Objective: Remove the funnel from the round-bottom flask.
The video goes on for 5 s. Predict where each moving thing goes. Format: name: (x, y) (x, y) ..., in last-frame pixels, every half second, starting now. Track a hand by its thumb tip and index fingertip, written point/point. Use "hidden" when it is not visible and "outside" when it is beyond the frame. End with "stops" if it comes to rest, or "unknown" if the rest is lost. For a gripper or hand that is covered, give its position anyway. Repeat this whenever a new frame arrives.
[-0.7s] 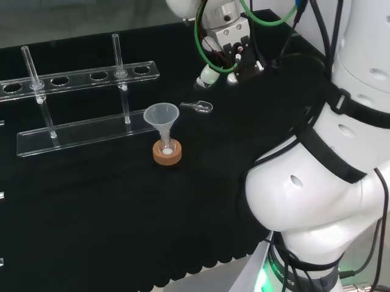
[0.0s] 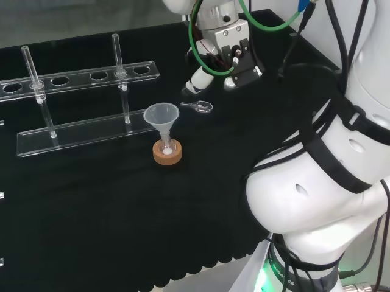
translucent plastic funnel: (163, 120) (163, 120) (163, 120) (163, 120) (163, 120) (163, 120) (163, 120) (163, 120) (163, 120) (163, 115) (163, 111)
five-fingered robot hand: (185, 92)/(205, 69) (170, 106)/(192, 77) (155, 118)/(176, 87) (145, 127)/(165, 96) (144, 131)/(163, 101) (145, 134)/(163, 106) (147, 137)/(165, 110) (150, 140)/(166, 113) (152, 139)/(166, 116) (153, 130)/(167, 113) (152, 127)/(168, 109)

